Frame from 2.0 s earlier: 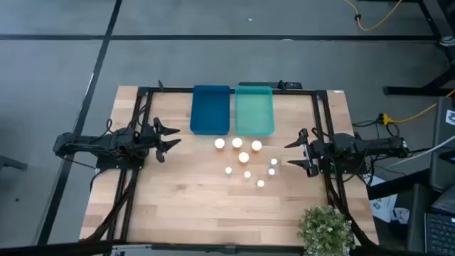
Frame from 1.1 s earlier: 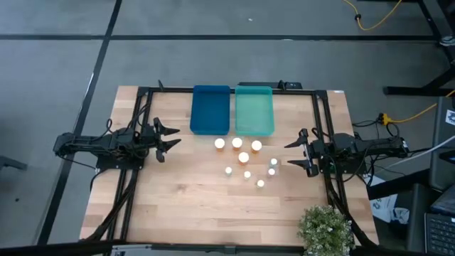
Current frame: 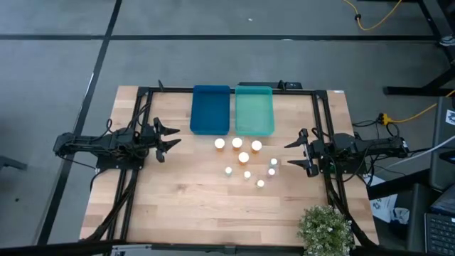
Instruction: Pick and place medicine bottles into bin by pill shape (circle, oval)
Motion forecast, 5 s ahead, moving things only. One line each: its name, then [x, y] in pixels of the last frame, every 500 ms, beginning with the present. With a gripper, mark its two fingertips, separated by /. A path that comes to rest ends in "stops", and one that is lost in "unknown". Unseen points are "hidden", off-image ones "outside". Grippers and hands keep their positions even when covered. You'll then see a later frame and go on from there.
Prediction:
small white-capped bottle with blue pills: [273, 164] [273, 164] [273, 164] [273, 164] [273, 164] [273, 164] [273, 163] [269, 142] [261, 112] [253, 102] [248, 103]
robot's right gripper: [288, 162]/[285, 148] [287, 159]/[285, 146] [288, 160]/[284, 148] [295, 148]/[294, 136] [284, 162]/[285, 151] [275, 167]/[276, 155] [271, 166]/[272, 158] [269, 151]/[270, 146] [257, 105]/[259, 100] [251, 104]/[254, 100] [247, 104]/[250, 100]

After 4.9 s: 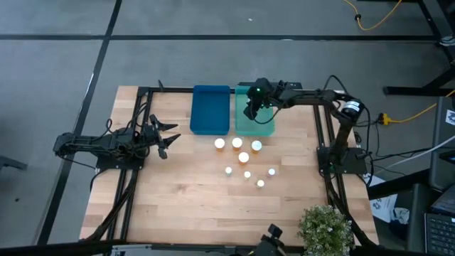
small white-capped bottle with pink pills: [271, 174] [271, 174] [271, 174] [271, 174] [271, 174] [271, 174] [271, 174] [270, 173] [266, 148] [262, 113] [258, 106]
robot's right gripper: [248, 104]/[250, 100] [246, 105]/[251, 100] [251, 113]/[254, 107] [277, 157]/[278, 150] [285, 180]/[284, 173] [279, 175]/[278, 167] [270, 177]/[268, 169] [269, 176]/[268, 169] [263, 154]/[263, 149] [260, 112]/[262, 108] [255, 106]/[257, 102]

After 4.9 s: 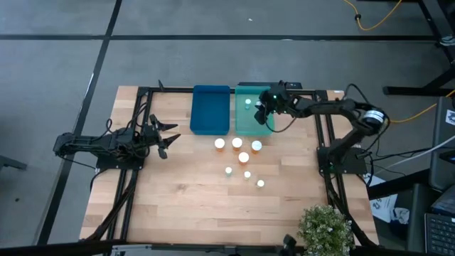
small clear white-capped bottle: [260, 185] [260, 185] [260, 185] [260, 185] [260, 185] [260, 185] [259, 184] [258, 180] [263, 143] [257, 123] [249, 115]
robot's right gripper: [256, 107]/[258, 103] [254, 108]/[257, 105] [253, 108]/[257, 103] [255, 119]/[258, 111] [274, 176]/[271, 166] [268, 187]/[265, 178] [259, 188]/[255, 178] [258, 186]/[256, 181] [260, 151]/[261, 146] [258, 119]/[260, 115] [244, 115]/[246, 111]

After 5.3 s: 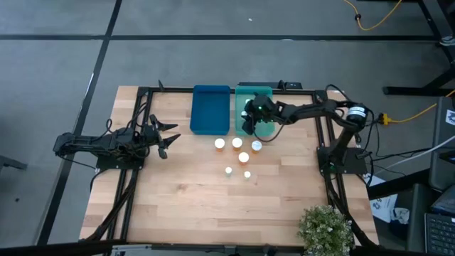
small clear white-capped bottle: [247, 176] [247, 176] [247, 176] [247, 176] [247, 176] [247, 176] [247, 176] [247, 176] [247, 176] [252, 159] [255, 127]
robot's right gripper: [243, 116]/[245, 113] [241, 117]/[244, 112] [241, 118]/[243, 111] [260, 166]/[259, 159] [267, 182]/[266, 176] [263, 181]/[262, 170] [261, 180]/[259, 169] [251, 179]/[249, 168] [245, 182]/[243, 172] [252, 174]/[251, 170] [254, 124]/[255, 120]

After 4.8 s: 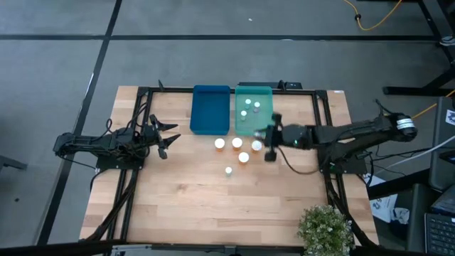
small clear white-capped bottle: [258, 135] [251, 116] [251, 114] stops
robot's right gripper: [254, 137]/[254, 133] [248, 117]/[250, 113] [248, 115]/[250, 112] [248, 115]/[251, 111] [250, 117]/[252, 113] [249, 117]/[252, 113] [249, 117]/[252, 112] [249, 118]/[253, 111] [252, 114]/[256, 107] [259, 120]/[263, 114] [265, 166]/[264, 158]

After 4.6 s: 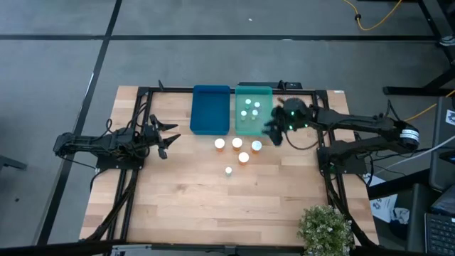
small white-capped bottle with green pills: [228, 172] [228, 172] [228, 172] [228, 172] [228, 172] [228, 172] [228, 172] [228, 172] [228, 169] [236, 150] [257, 120]
robot's right gripper: [261, 132]/[264, 125] [266, 171]/[265, 163] [264, 177]/[263, 169] [246, 184]/[246, 176] [228, 178]/[229, 169] [227, 176]/[229, 167] [229, 174]/[231, 165] [226, 175]/[229, 167] [226, 174]/[227, 169] [232, 148]/[234, 143] [253, 120]/[257, 117]

